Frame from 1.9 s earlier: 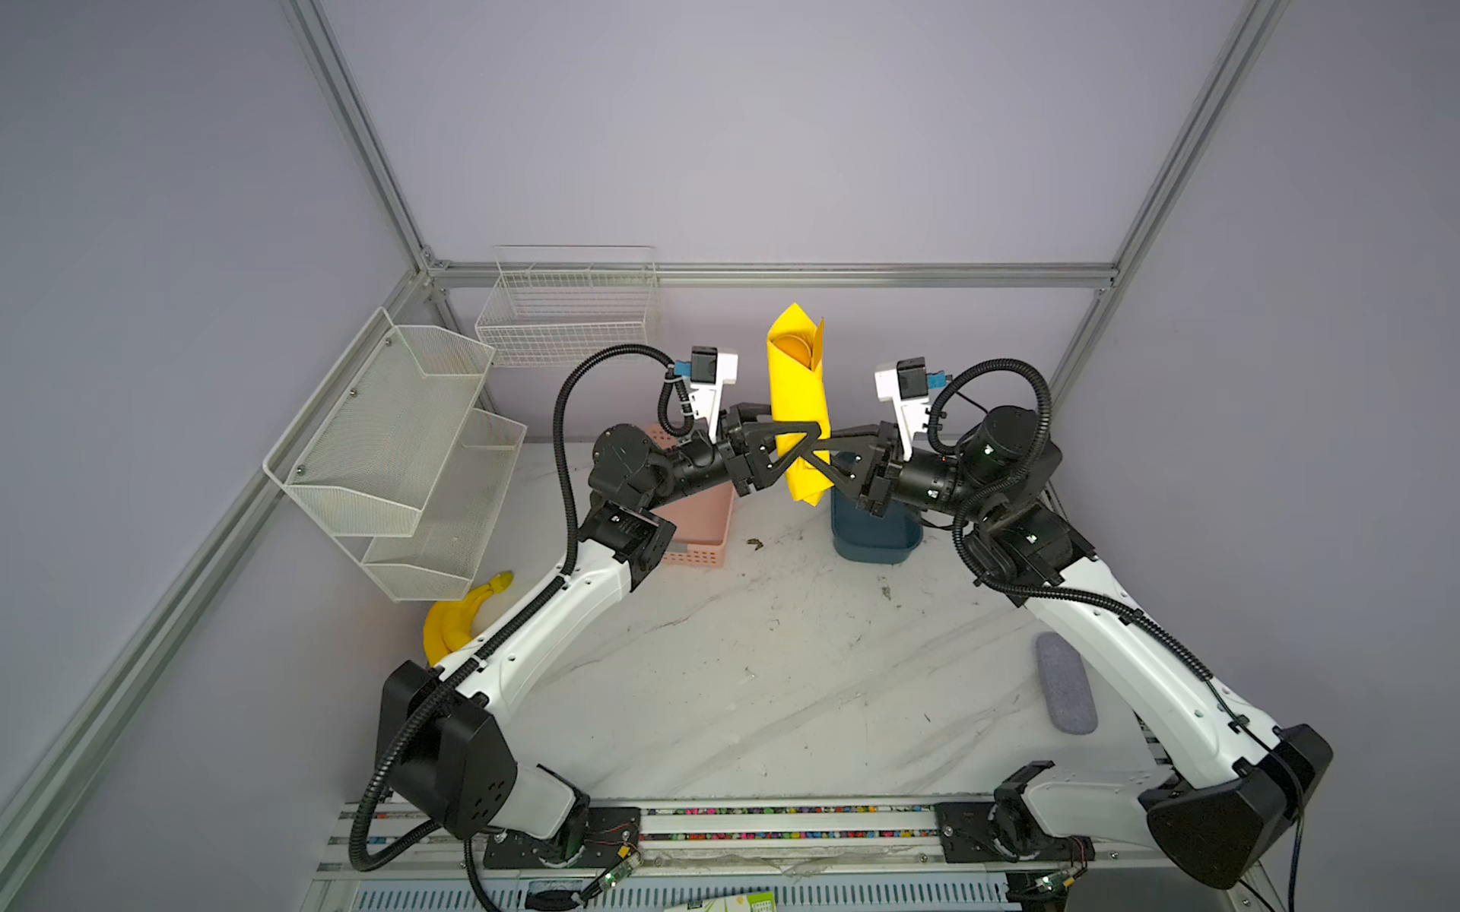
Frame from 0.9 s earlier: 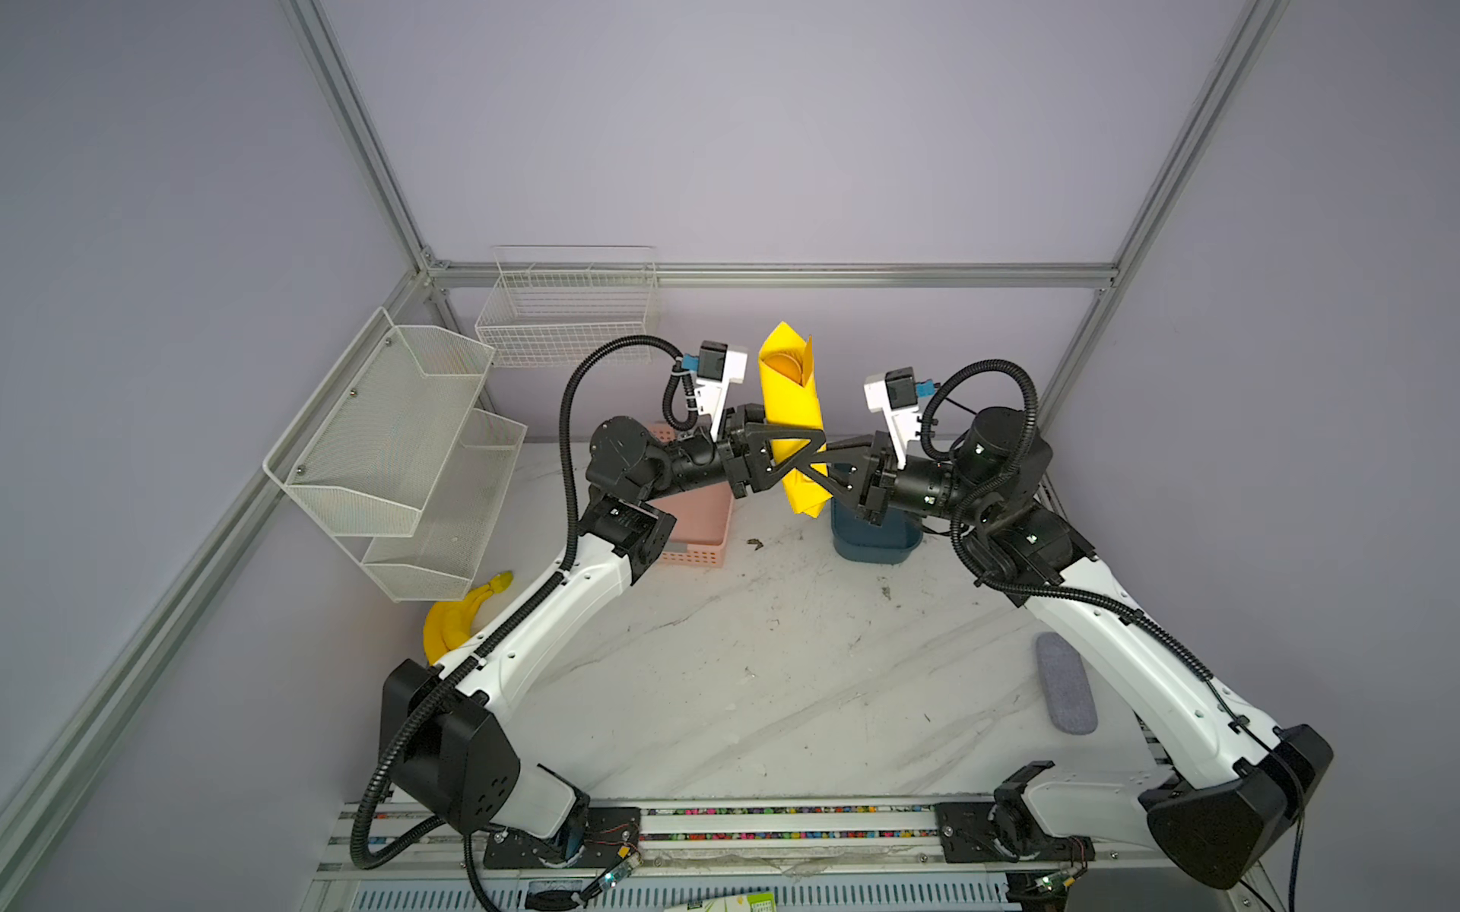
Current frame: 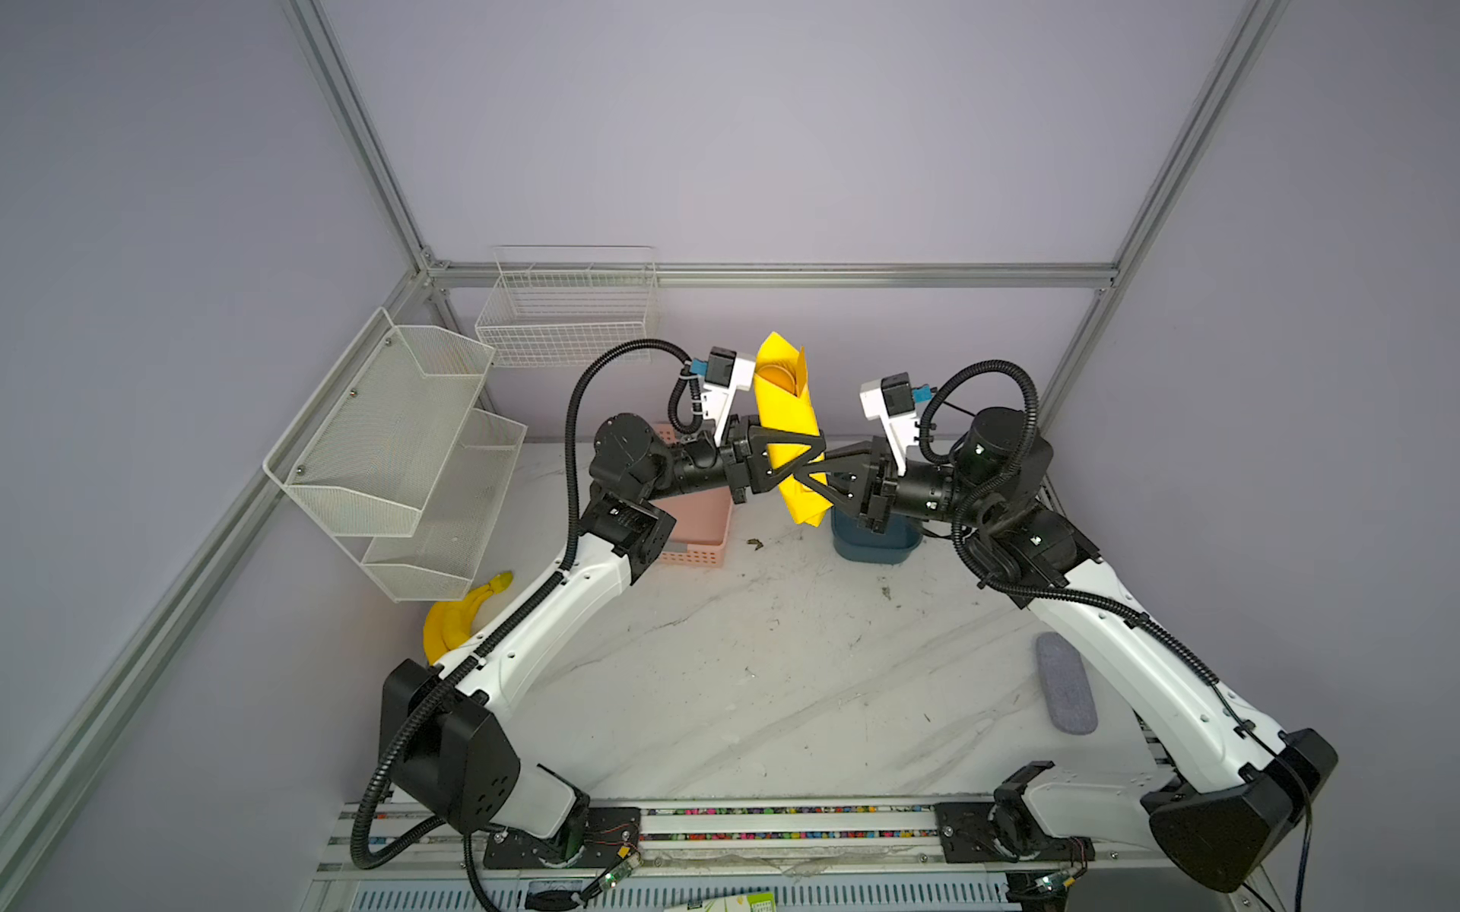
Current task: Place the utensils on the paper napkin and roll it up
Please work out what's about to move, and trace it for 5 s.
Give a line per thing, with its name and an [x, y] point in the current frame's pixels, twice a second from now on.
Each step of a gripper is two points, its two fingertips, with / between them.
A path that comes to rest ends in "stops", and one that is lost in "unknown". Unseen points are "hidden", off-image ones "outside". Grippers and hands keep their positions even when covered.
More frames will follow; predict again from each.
rolled yellow napkin with utensils: [792, 429] [792, 431] [792, 431] [793, 426] [795, 421] [799, 417] [801, 415] [801, 417] [796, 420] [756, 423] [712, 434]
robot's left gripper: [823, 438]/[824, 445] [823, 440]/[824, 443] [824, 440]/[824, 443] [823, 435]/[824, 443] [822, 433]/[824, 444] [814, 430]/[816, 443] [813, 431]/[815, 442] [813, 432]/[814, 435] [807, 432]/[808, 434] [763, 424]/[765, 425] [711, 437]/[713, 437]
robot's right gripper: [797, 470]/[798, 465] [799, 477]/[803, 463] [800, 495]/[805, 482] [803, 486]/[805, 481] [806, 480]/[808, 476] [811, 478]/[813, 473] [811, 477]/[813, 473] [811, 479]/[814, 473] [822, 476]/[830, 461] [830, 472]/[843, 459] [838, 470]/[858, 463]

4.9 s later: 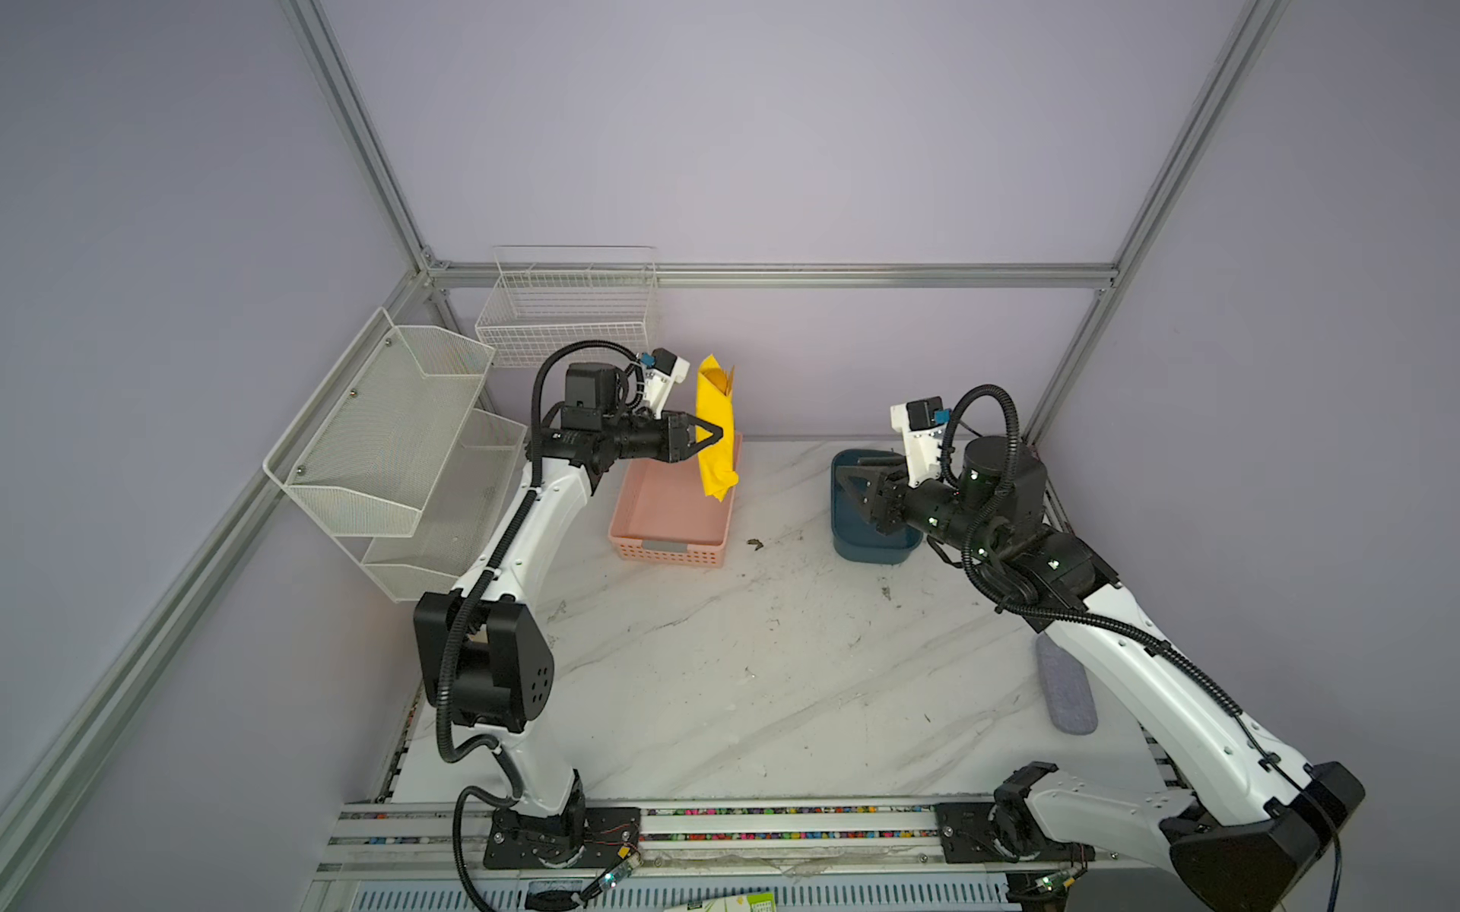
rolled yellow napkin with utensils: [716, 426] [696, 465] [702, 486] [706, 500] stops
robot's left gripper: [720, 431]/[721, 431] [700, 466]/[702, 465] [706, 485]/[707, 485] [712, 504]/[713, 503] [711, 507]/[715, 505] [702, 501]/[715, 495] [683, 495]/[704, 489] [673, 471]/[707, 463] [657, 470]/[698, 466] [597, 534]/[650, 530] [557, 551]/[614, 543]
robot's right gripper: [837, 471]/[857, 464] [837, 472]/[857, 466] [834, 474]/[854, 468] [827, 478]/[846, 472] [827, 478]/[846, 472] [827, 478]/[847, 472] [828, 477]/[847, 472] [833, 476]/[884, 469] [870, 468]/[925, 468] [914, 505]/[970, 510] [938, 523]/[990, 535]

